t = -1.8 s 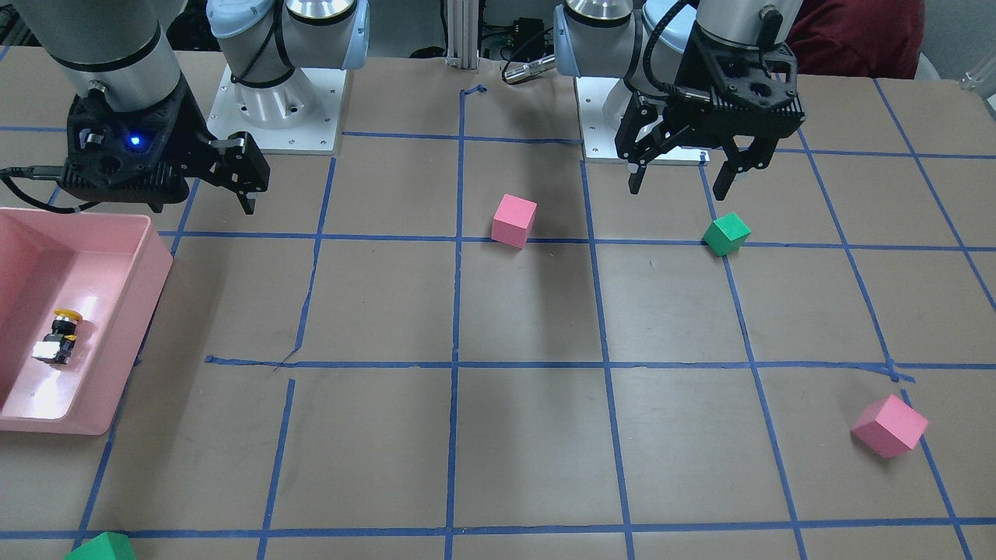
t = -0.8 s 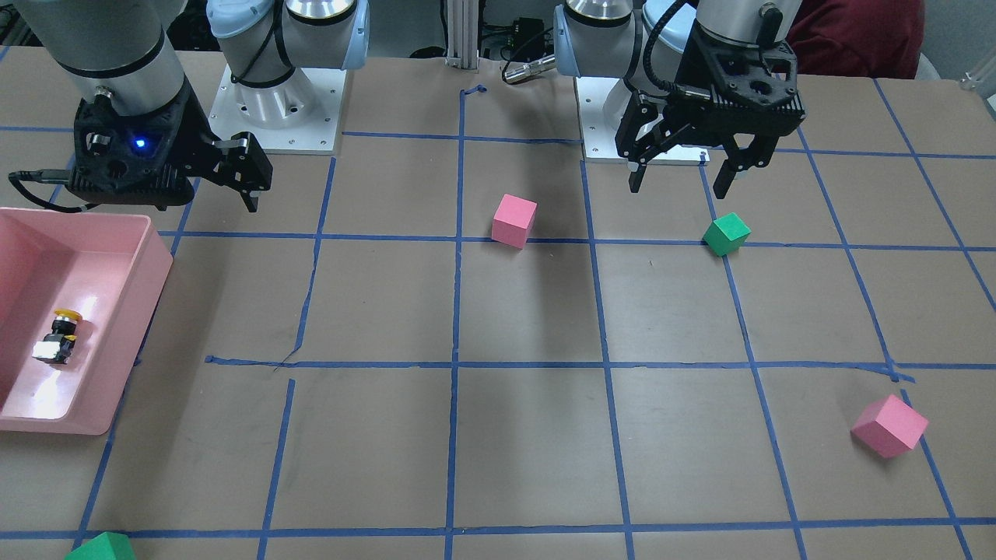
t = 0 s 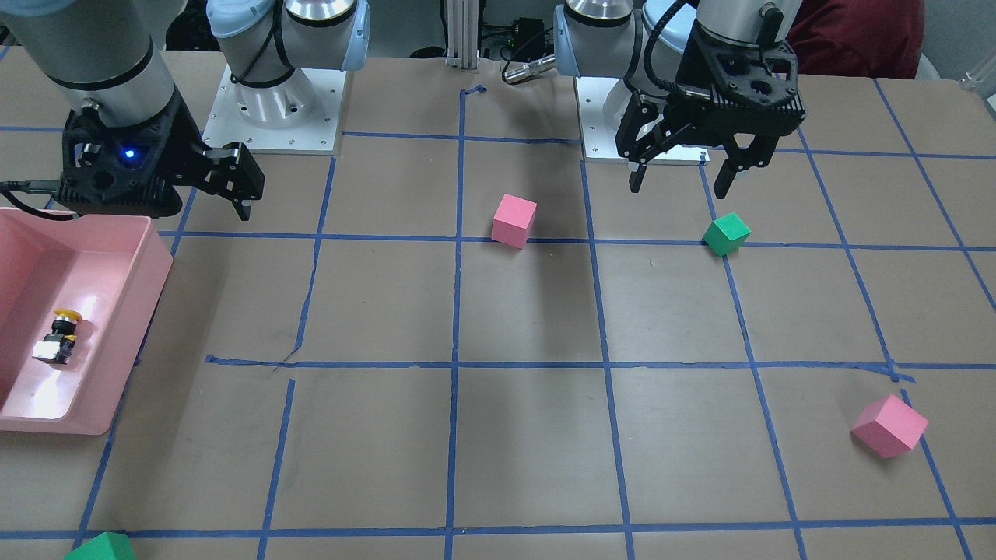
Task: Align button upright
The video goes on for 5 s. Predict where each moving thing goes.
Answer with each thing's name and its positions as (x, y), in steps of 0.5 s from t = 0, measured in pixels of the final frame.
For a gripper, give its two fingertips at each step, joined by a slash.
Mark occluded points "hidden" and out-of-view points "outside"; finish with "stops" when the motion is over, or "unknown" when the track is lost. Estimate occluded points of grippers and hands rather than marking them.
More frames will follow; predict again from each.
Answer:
yellow-capped push button: (59, 338) (59, 338) (59, 338) (59, 338) (59, 338) (59, 338) (59, 338) (59, 338) (53, 336) (34, 329) (15, 323)
robot's right gripper: (243, 216)/(162, 213) (160, 234)/(80, 223) (91, 257)/(14, 246) (60, 276)/outside (48, 304)/outside (48, 322)/outside (70, 322)/(12, 310) (87, 324)/(32, 312) (92, 326)/(40, 315) (81, 322)/(56, 316) (56, 309)/(30, 303)

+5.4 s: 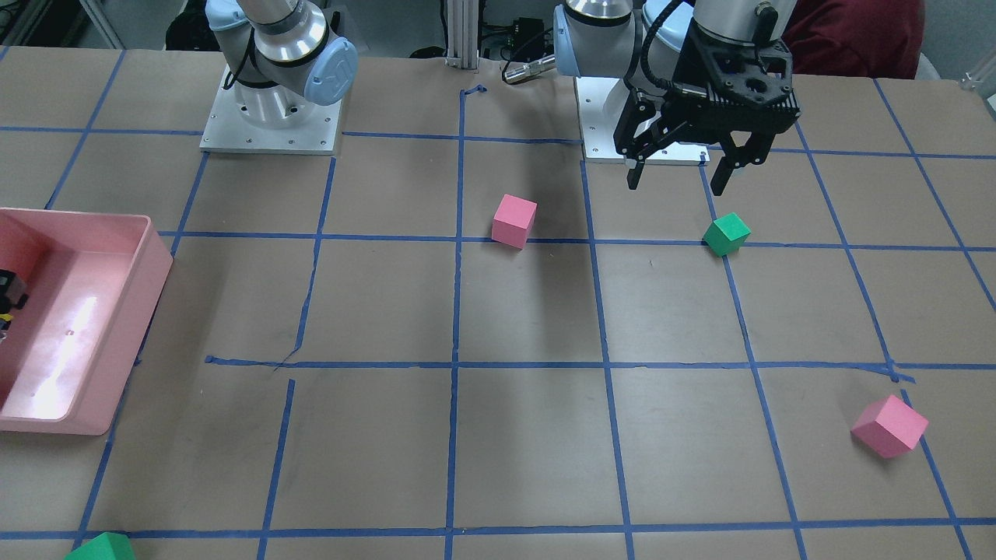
yellow-capped push button: (2, 319) (95, 339) (191, 359) (309, 376) (414, 391) (448, 397) (473, 402) stops
robot's right gripper: (23, 302)/outside (54, 325)/(17, 323) (214, 338)/(179, 338) (346, 357)/(315, 357) (433, 371)/(405, 371) (478, 374)/(452, 374) (484, 386)/(458, 386) (481, 387)/(455, 386) (491, 380)/(437, 379) (426, 326)/(360, 323) (341, 244)/(267, 242)

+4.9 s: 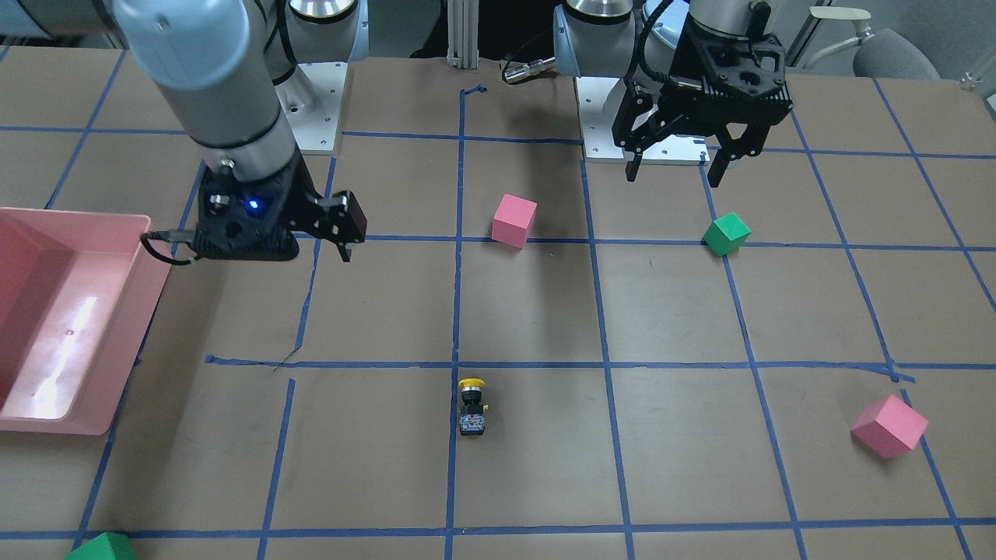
robot's left gripper: (708, 185)/(633, 180) (708, 185)/(633, 180) (708, 184)/(633, 180) (707, 182)/(633, 178) (703, 177)/(630, 173) (703, 177)/(629, 172) (703, 177)/(629, 172) (698, 178)/(625, 173) (677, 188)/(607, 182) (673, 217)/(601, 206) (652, 233)/(578, 220)
robot's right gripper: (346, 255)/(273, 253) (327, 193)/(251, 191) (317, 197)/(241, 193) (315, 193)/(239, 190) (311, 188)/(234, 184) (310, 189)/(233, 185) (310, 190)/(234, 186) (310, 191)/(233, 187) (310, 191)/(234, 188) (308, 190)/(231, 189) (300, 191)/(221, 191)

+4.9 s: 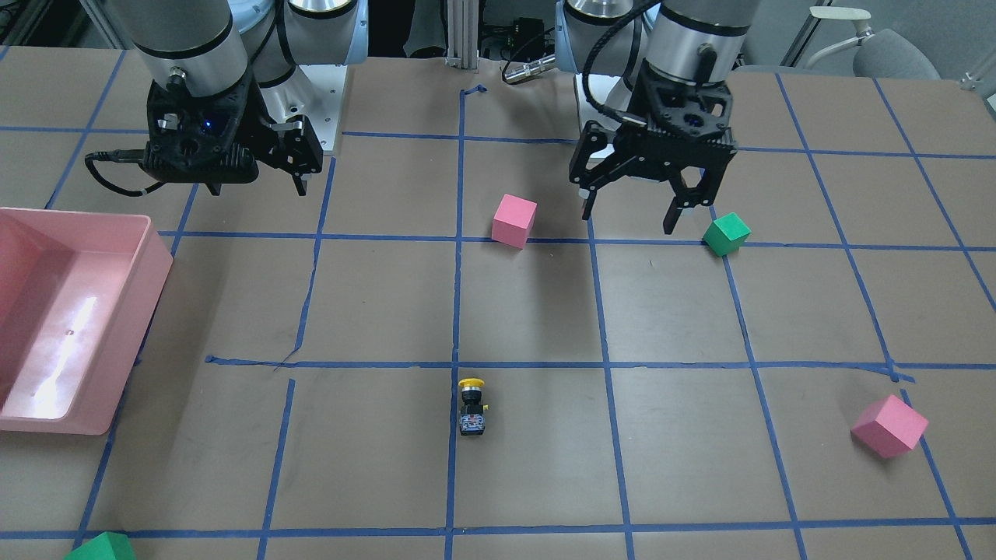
robot's left gripper: (661, 231)/(586, 218) (579, 258)/(509, 251) (520, 299)/(457, 296) (488, 336)/(431, 333) (478, 354)/(424, 350) (477, 361)/(425, 357) (477, 364)/(427, 359) (479, 365)/(431, 360) (482, 376)/(433, 371) (493, 392)/(443, 386) (490, 397)/(450, 393)

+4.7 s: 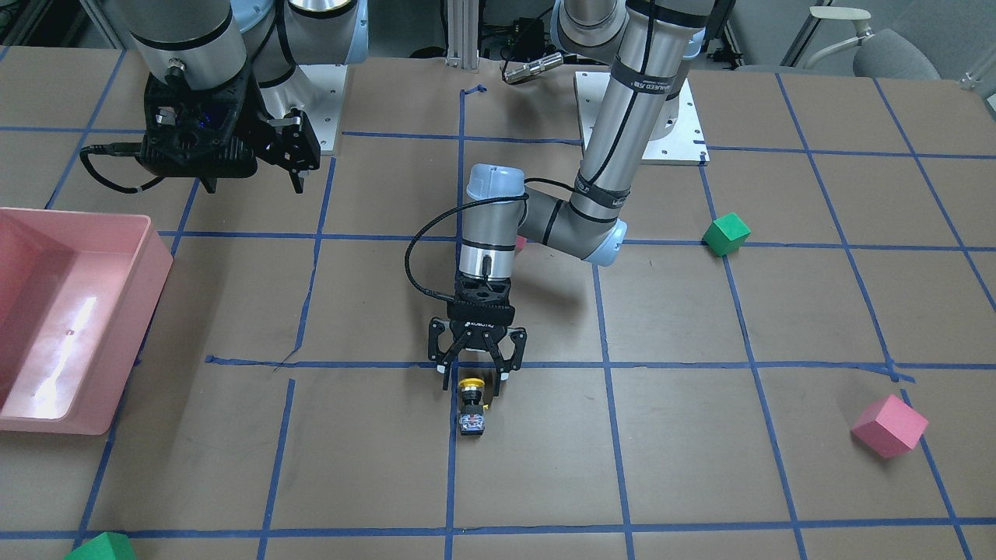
yellow-capped push button: (472, 408) (474, 408) (477, 409) (477, 402) (466, 374) (455, 345) (453, 341) (454, 344) stops
robot's left gripper: (494, 394)/(445, 388) (485, 399)/(455, 395) (481, 403)/(456, 400) (485, 389)/(459, 390) (460, 330)/(438, 338) (461, 327)/(441, 338) (461, 332)/(442, 343) (462, 334)/(442, 346) (477, 327)/(432, 353) (518, 271)/(460, 290) (604, 166)/(531, 161)

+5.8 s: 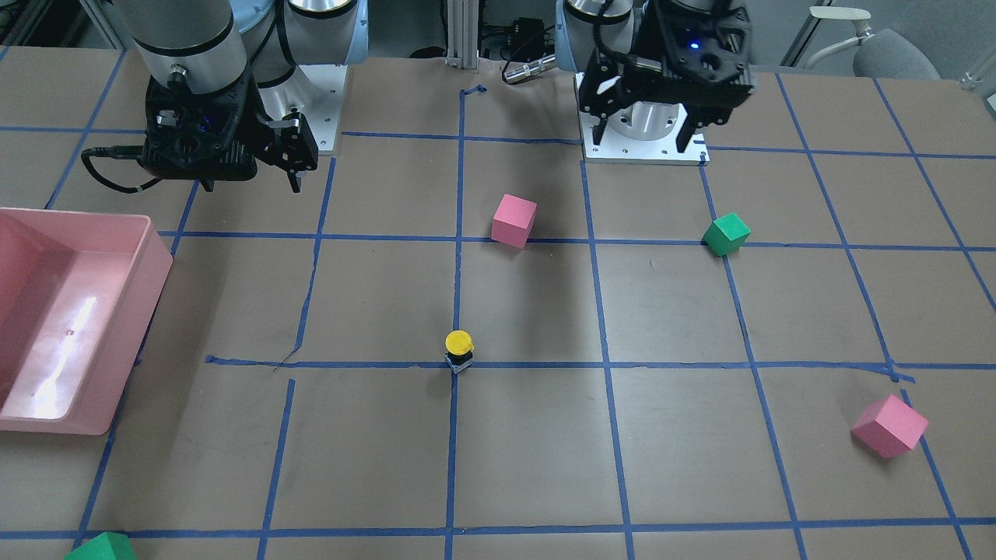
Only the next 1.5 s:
robot's left gripper: (674, 147)/(598, 141) (701, 178)/(625, 171) stops

